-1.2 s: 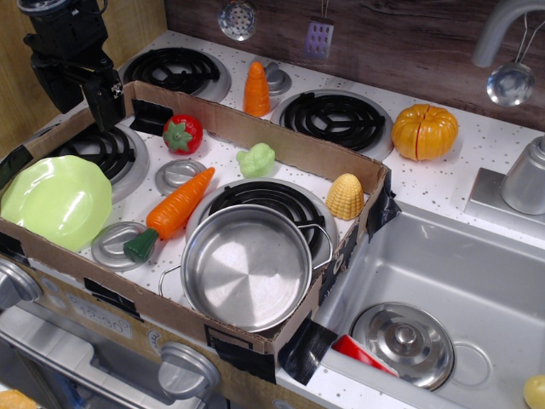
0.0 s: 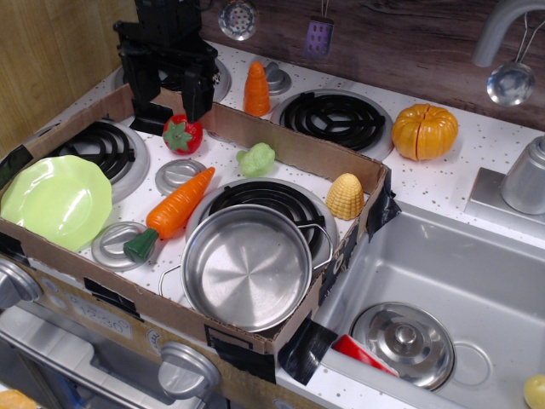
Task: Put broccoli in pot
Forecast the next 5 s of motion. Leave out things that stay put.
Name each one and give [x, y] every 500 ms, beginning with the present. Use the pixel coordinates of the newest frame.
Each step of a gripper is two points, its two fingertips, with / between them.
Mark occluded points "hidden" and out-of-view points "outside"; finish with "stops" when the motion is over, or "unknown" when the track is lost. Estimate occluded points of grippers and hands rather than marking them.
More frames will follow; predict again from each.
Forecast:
light green toy broccoli: [256, 161] [256, 161] [256, 161] [256, 161] [251, 159] [245, 157] [237, 151] [228, 114] [239, 127] [248, 165] [237, 221]
black robot gripper: [146, 103]/[193, 122] [170, 114]/[223, 130] [205, 118]/[257, 137] [220, 134]/[268, 151] [217, 153]/[261, 167] [223, 163]/[262, 173] [215, 156]/[255, 167] [203, 119]/[247, 131] [206, 136]/[263, 148] [209, 177]/[276, 188] [195, 216]/[268, 225]

